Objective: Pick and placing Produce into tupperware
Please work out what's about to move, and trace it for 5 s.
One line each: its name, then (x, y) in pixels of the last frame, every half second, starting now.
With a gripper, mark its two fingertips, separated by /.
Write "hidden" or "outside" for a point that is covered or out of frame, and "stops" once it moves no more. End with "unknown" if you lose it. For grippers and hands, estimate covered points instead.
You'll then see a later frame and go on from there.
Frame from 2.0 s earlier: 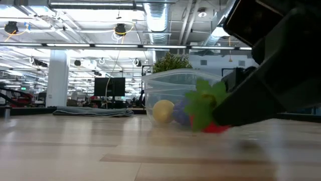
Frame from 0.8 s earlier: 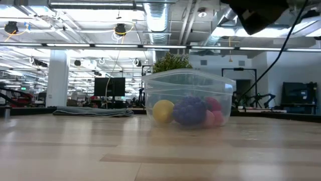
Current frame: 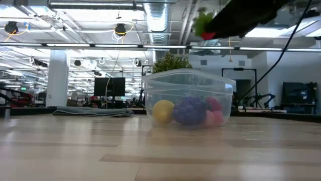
red toy strawberry: (207, 27) (196, 51) (195, 56) (193, 77) (191, 98) (191, 103) stops
robot's left gripper: outside outside outside outside outside outside outside outside outside outside (84, 16)/(72, 13)
robot's right gripper: (209, 29)/(206, 37) (199, 54)/(199, 56) (197, 60)/(198, 61) (198, 62)/(199, 63) (197, 63)/(199, 63) (193, 58)/(194, 58) (189, 55)/(190, 53) (185, 51)/(185, 51) outside/(189, 2) outside outside/(231, 9)

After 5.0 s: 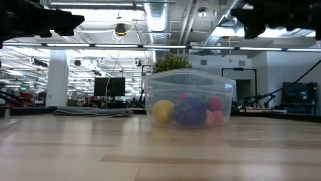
robot's left gripper: (84, 16)/(72, 13) (80, 23)/(69, 19) (79, 27)/(66, 22) (77, 20)/(63, 15) (78, 21)/(66, 16) (78, 38)/(65, 36) (80, 41)/(68, 41) (80, 38)/(68, 38) (81, 48)/(68, 48) (81, 57)/(69, 56) (82, 57)/(69, 56)
robot's right gripper: outside/(231, 9) (250, 17)/(236, 29) (268, 5)/(249, 16) (281, 3)/(261, 14) (277, 16)/(259, 26) (276, 29)/(259, 38) (274, 35)/(258, 45) (275, 33)/(258, 43) (274, 37)/(257, 48) stops

